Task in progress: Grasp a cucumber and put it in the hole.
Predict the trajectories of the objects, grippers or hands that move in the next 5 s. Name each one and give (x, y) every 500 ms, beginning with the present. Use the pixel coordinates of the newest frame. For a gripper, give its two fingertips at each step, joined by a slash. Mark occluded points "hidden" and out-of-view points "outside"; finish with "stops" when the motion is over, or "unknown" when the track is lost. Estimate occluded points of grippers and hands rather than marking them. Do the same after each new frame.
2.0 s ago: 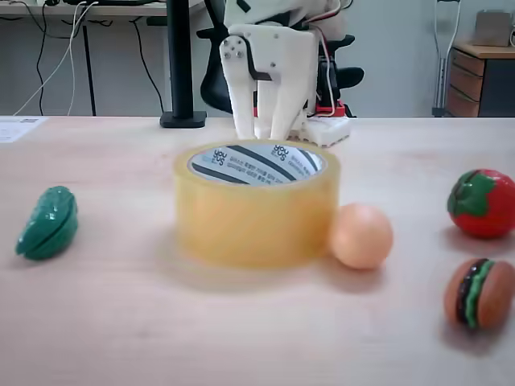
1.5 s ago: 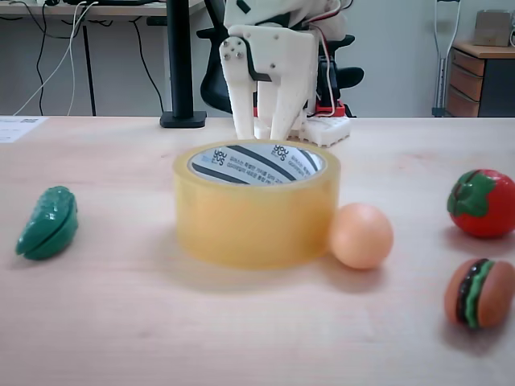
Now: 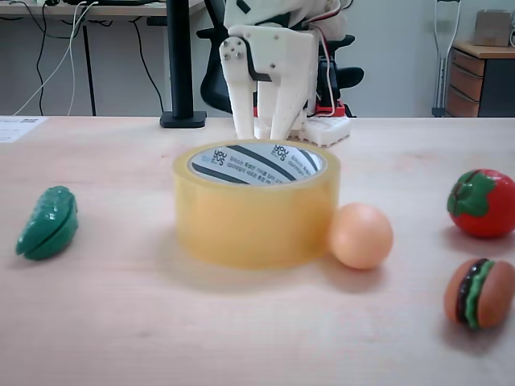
white robot gripper: (249, 147)/(276, 149) (249, 147)/(276, 149) (239, 139)/(260, 138) outside outside (58, 109)/(84, 113) (38, 154)/(118, 172) (0, 164)/(131, 210) (0, 186)/(119, 231) (7, 211)/(109, 236) (28, 220)/(108, 233)

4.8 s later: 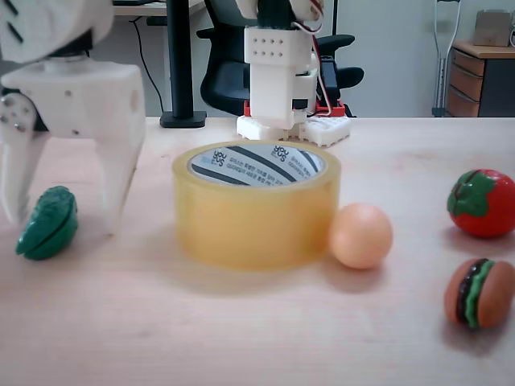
green toy cucumber: (49, 224) (56, 223) (53, 209) (45, 190) hidden hidden hidden (284, 102) (278, 199) stops
white robot gripper: (18, 223)/(110, 235) (43, 215)/(104, 229) (47, 197)/(96, 210) (39, 177)/(89, 188) outside outside outside (219, 43)/(307, 60) (148, 25)/(311, 63) (172, 26)/(313, 54) (223, 63)/(308, 69)

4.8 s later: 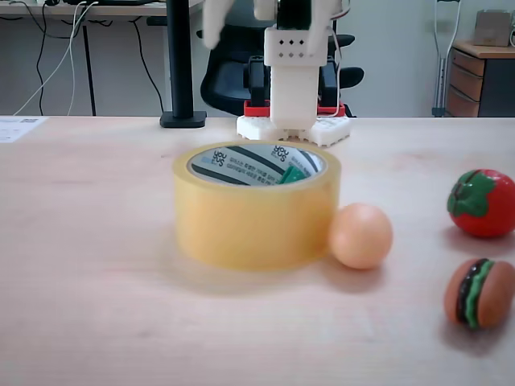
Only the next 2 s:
white robot gripper: (211, 47)/(311, 54) (242, 86)/(303, 92) (272, 126)/(294, 129) (270, 144)/(298, 147) (271, 147)/(299, 149)

